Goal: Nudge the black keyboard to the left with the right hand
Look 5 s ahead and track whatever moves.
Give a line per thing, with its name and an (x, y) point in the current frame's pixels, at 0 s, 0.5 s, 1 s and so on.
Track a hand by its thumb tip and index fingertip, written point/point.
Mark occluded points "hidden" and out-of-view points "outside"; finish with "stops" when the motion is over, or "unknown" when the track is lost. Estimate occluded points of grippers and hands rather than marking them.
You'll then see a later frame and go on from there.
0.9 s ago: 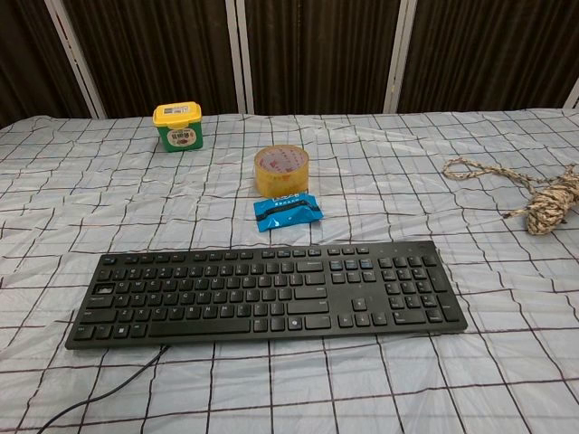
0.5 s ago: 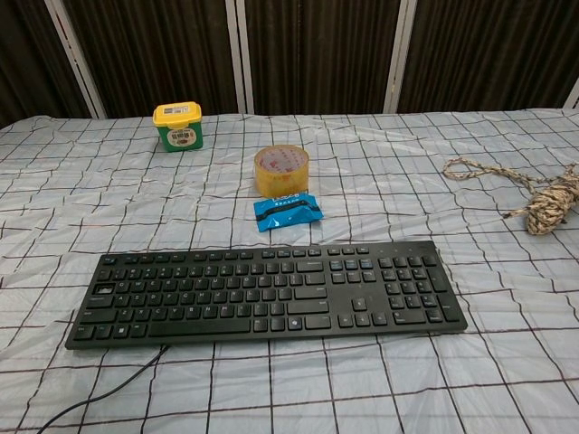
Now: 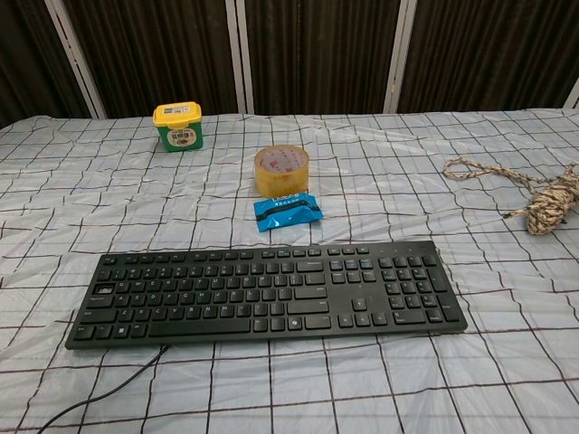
right robot hand: outside outside (577, 246)/(541, 179) (565, 265)/(517, 201) (539, 294)/(479, 233) (509, 307)/(454, 246) (486, 309)/(438, 252) (472, 312)/(428, 259) (464, 308)/(424, 256) (481, 274)/(436, 213) (557, 239)/(501, 137)

